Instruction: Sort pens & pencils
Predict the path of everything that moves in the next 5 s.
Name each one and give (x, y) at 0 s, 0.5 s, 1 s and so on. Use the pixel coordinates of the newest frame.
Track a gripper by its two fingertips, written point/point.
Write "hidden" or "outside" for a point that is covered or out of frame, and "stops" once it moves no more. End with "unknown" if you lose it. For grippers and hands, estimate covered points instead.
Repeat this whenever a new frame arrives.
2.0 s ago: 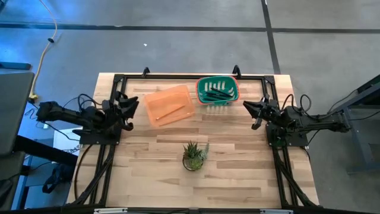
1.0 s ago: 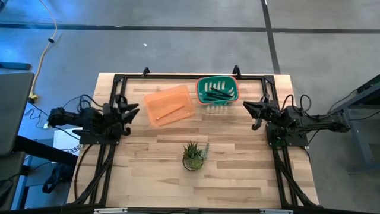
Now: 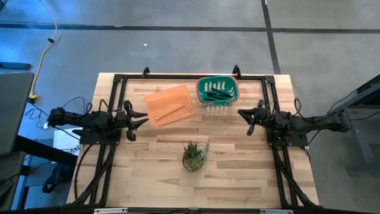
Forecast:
robot's right gripper: (237, 112)/(238, 111) (238, 109)/(239, 107) (235, 120)/(235, 119) (235, 123)/(235, 122) stops

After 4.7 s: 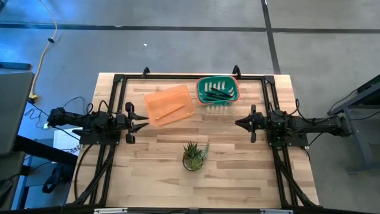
robot's left gripper: (149, 119)/(149, 123) (149, 118)/(149, 122) (149, 115)/(149, 119) (149, 115)/(149, 119) (149, 128)/(148, 132) (149, 126)/(149, 130) stops

